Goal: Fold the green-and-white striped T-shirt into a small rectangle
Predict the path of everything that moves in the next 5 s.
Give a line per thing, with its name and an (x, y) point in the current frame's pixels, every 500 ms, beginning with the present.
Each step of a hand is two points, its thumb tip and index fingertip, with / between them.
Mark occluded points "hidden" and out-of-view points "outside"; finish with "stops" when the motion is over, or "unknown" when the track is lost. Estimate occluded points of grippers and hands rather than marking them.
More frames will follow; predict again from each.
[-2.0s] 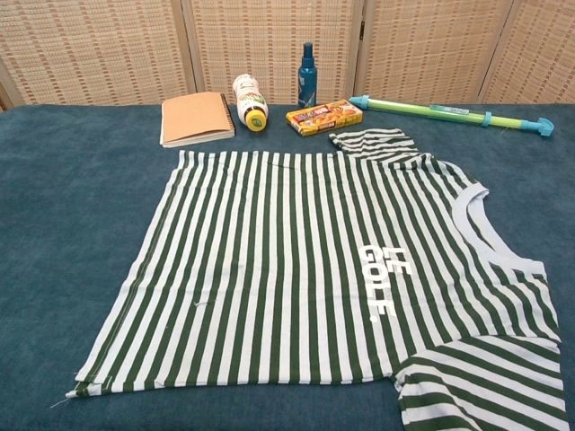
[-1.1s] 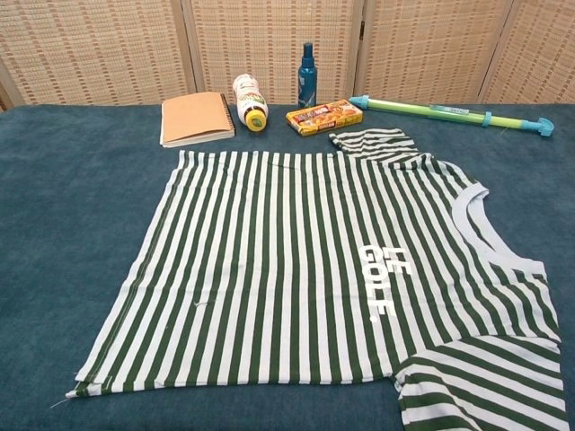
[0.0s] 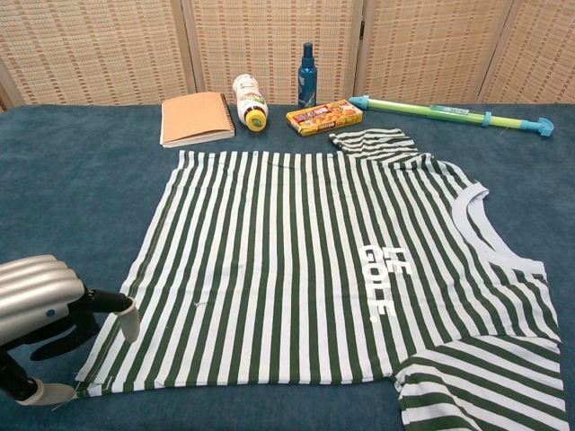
left robot hand: (73, 392)/(132, 339) (84, 397)/(143, 341) (109, 370)/(157, 319) (123, 348)/(147, 322) (124, 334)/(137, 328) (127, 332)/(140, 326) (124, 331)/(137, 325) (121, 331)/(134, 323) (121, 331)/(134, 323) (120, 332)/(133, 324) (117, 324)/(128, 314)
right robot hand: outside outside outside outside outside outside outside (571, 350)/(546, 314) (553, 346)/(526, 315) (541, 340)/(518, 324) (535, 324)/(520, 314)

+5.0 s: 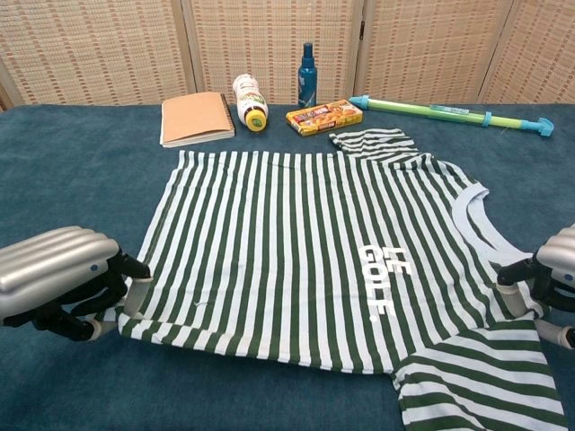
green-and-white striped T-shirt: (338, 268) (338, 261) (327, 272) (314, 293) (302, 325) (305, 329) (312, 318) (319, 307) (319, 287) (316, 278) (315, 274)
left robot hand: (117, 324)/(128, 314) (89, 289)/(102, 277) (46, 310)/(56, 294) (0, 340)/(0, 322) outside outside (13, 313)/(30, 302) (58, 292)/(73, 279) (94, 255)/(104, 245) (107, 240)/(117, 231) (115, 230)/(125, 221)
right robot hand: (535, 324)/(520, 314) (535, 301)/(517, 288) (538, 307)/(519, 294) outside outside outside outside (564, 285)/(552, 271) (512, 242)/(501, 229) (478, 227)/(469, 216) (473, 218)/(465, 208)

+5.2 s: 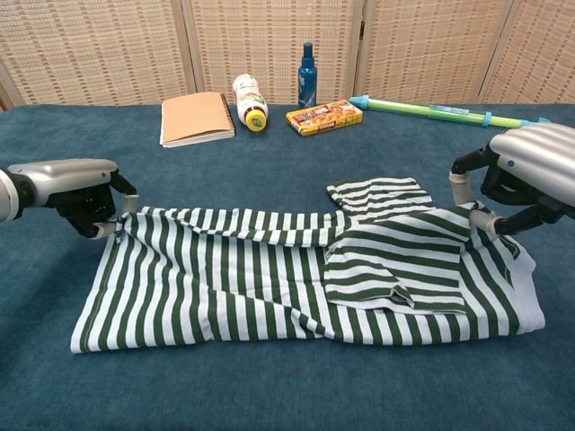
left robot hand: (118, 226)/(128, 217) (119, 225)/(128, 217) (122, 222)/(131, 217) (124, 218)/(133, 214) (122, 207)/(144, 168) (111, 197)/(138, 143) (98, 189)/(125, 131) (89, 192)/(117, 132) (83, 192)/(111, 133) stops
right robot hand: (471, 215)/(464, 206) (471, 212)/(464, 201) (468, 214)/(461, 203) (465, 215)/(458, 204) (464, 217)/(459, 207) (467, 222)/(457, 205) (471, 227)/(453, 200) (474, 289)/(469, 270) (461, 304)/(456, 286) (456, 314)/(450, 298) (453, 321)/(439, 297)

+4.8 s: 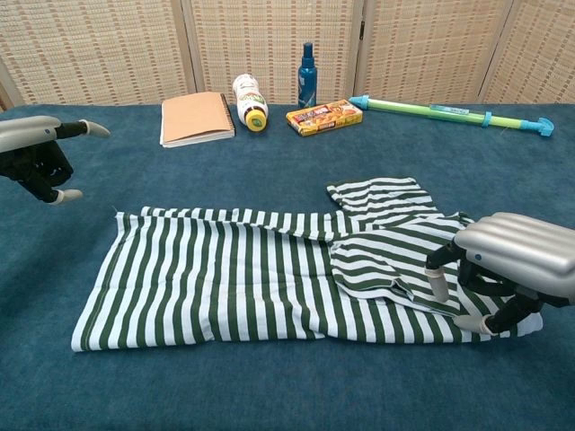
left robot hand: (81, 194)/(109, 135) (82, 195)/(110, 136) (81, 194)/(109, 134) (78, 183)/(106, 120) (61, 189)/(92, 119) (39, 199)/(72, 126) (32, 208)/(66, 134) (28, 211)/(61, 137) (25, 215)/(59, 141) (22, 219)/(56, 146) (23, 221)/(57, 148)
right robot hand: (455, 321)/(443, 300) (448, 316)/(435, 293) (441, 297)/(431, 280) (437, 231)/(430, 222) (421, 181)/(416, 173) (400, 161)/(395, 154) (395, 157)/(391, 150) (389, 169)/(374, 144) (386, 181)/(369, 156) (384, 189)/(370, 166) (392, 191)/(383, 174)

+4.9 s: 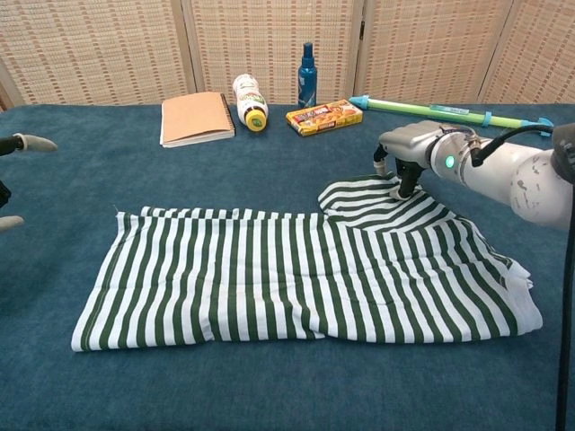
left robot hand: (22, 221)/(57, 148) (25, 221)/(59, 148) (24, 222)/(57, 149) (24, 224)/(58, 152) (24, 226)/(59, 153) (25, 222)/(59, 149) (30, 221)/(65, 147) (33, 224)/(69, 151) (32, 228)/(68, 155) (31, 226)/(67, 152) (38, 205)/(75, 132)
right robot hand: (391, 193)/(382, 175) (396, 184)/(390, 170) (394, 185)/(382, 172) (395, 187)/(385, 174) (395, 187)/(388, 175) (393, 174)/(386, 164) (418, 191)/(411, 178) (436, 226)/(426, 212) (441, 261)/(410, 243) (455, 276)/(416, 257) (469, 215)/(427, 191)

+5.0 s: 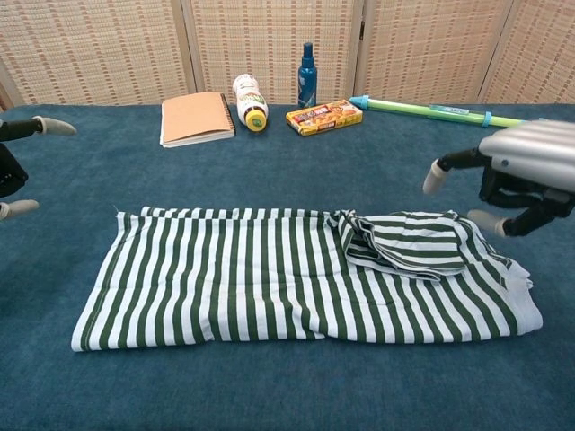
left robot hand: (38, 205)/(75, 132) (89, 207)/(124, 171) (128, 228)/(158, 201) (123, 229)/(149, 211) (124, 226)/(144, 214) (116, 229)/(137, 215) (122, 230)/(138, 216) (128, 224)/(139, 214) (133, 217)/(140, 209) (131, 205)/(137, 199) (129, 197)/(144, 184)
right robot hand: (469, 215)/(427, 191) (510, 167)/(467, 141) (524, 168)/(480, 142) (532, 171)/(490, 146) (537, 174)/(495, 149) (536, 177)/(494, 152) (542, 179)/(499, 154) (543, 180)/(501, 155) (543, 178)/(502, 153) (546, 175)/(504, 150) (548, 171)/(506, 147)

